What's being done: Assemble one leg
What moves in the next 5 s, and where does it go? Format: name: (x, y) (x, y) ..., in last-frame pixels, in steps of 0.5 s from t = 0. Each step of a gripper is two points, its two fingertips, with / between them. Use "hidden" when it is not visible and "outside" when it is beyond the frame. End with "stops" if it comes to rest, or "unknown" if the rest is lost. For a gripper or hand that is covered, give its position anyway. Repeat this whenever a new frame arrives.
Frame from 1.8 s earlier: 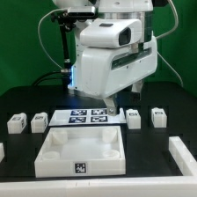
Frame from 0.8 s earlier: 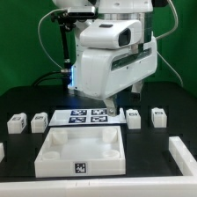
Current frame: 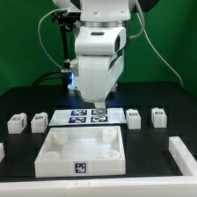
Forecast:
white square tabletop: (81, 151) (81, 151) (81, 151) (81, 151) (82, 151) (83, 150) (83, 150) (98, 153) (122, 158) (136, 160) (136, 160)
robot gripper: (102, 116)/(110, 101) (84, 132)/(86, 115) (79, 131)/(82, 113) (79, 135)/(81, 118) (78, 138)/(80, 123) (78, 133)/(79, 127) (78, 132)/(79, 129) (91, 135)/(91, 132) (111, 140)/(111, 136) (123, 143)/(123, 139) (123, 144)/(122, 140)

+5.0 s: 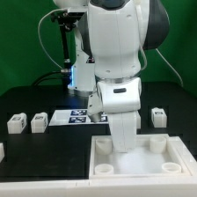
robot gripper: (123, 144)/(122, 140) (124, 153)/(121, 133) (123, 145)/(120, 126) (119, 125)/(128, 106) (115, 121)/(142, 107) (130, 114)/(160, 105) (144, 108)/(178, 103) (144, 108)/(180, 105) (145, 107)/(179, 106) (145, 107)/(179, 106) (146, 113)/(179, 112)

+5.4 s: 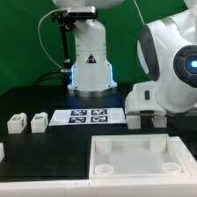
white table leg with tags: (159, 118) (161, 117) (162, 113) (162, 97) (162, 88) (171, 79) (177, 82) (171, 87) (164, 99) (163, 115) (166, 126)
robot gripper: (147, 119)/(179, 118) (152, 119)/(173, 118) (156, 116)/(169, 115) (154, 99)/(171, 98) (152, 86)/(172, 83) (160, 74)/(181, 69) (164, 77)/(186, 71) (157, 81)/(181, 75) (150, 93)/(175, 88) (149, 109)/(174, 103) (152, 120)/(177, 114)

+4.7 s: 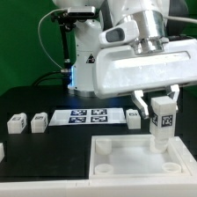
white table leg with tags: (163, 122) (167, 129) (172, 135) (175, 132) (174, 139) (173, 144) (173, 147) stops
robot gripper: (149, 116)/(174, 110) (154, 123)/(179, 117) (158, 131)/(183, 124) (161, 127)/(186, 119) (160, 133)/(185, 126) (159, 138)/(184, 131) (158, 141)/(183, 134) (153, 143)/(188, 134) (150, 144)/(191, 134) (151, 134)/(195, 123) (156, 135)/(195, 123)

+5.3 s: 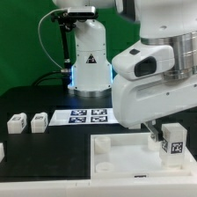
white square tabletop: (136, 158) (136, 158) (135, 157) (127, 157) (134, 157) (137, 158) (137, 158) (137, 158) (137, 158) (137, 160) (137, 160)
white table leg with tags: (173, 147) (173, 147) (168, 147) (154, 148) (165, 147) (171, 147) (172, 148) (172, 148) (175, 148) (171, 150) (172, 150)
robot gripper: (160, 139)/(195, 126) (154, 142)/(191, 130) (154, 140)/(179, 133) (142, 138)/(166, 138) (159, 135)/(175, 142) (164, 131)/(186, 143) (159, 130)/(193, 140) (149, 136)/(195, 135) (162, 140)/(194, 135) (157, 140)/(183, 143) (167, 135)/(176, 145)

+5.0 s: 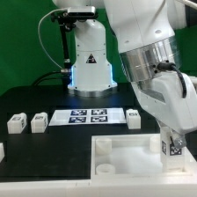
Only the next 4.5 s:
robot gripper: (167, 135)/(176, 145) (159, 135)/(191, 146) (156, 141)/(195, 137) (158, 145)/(190, 133) (160, 143)/(190, 139) (162, 140)/(184, 143) (164, 138)/(178, 147) (160, 137)/(186, 148) (156, 141)/(192, 144) (153, 146)/(195, 139)

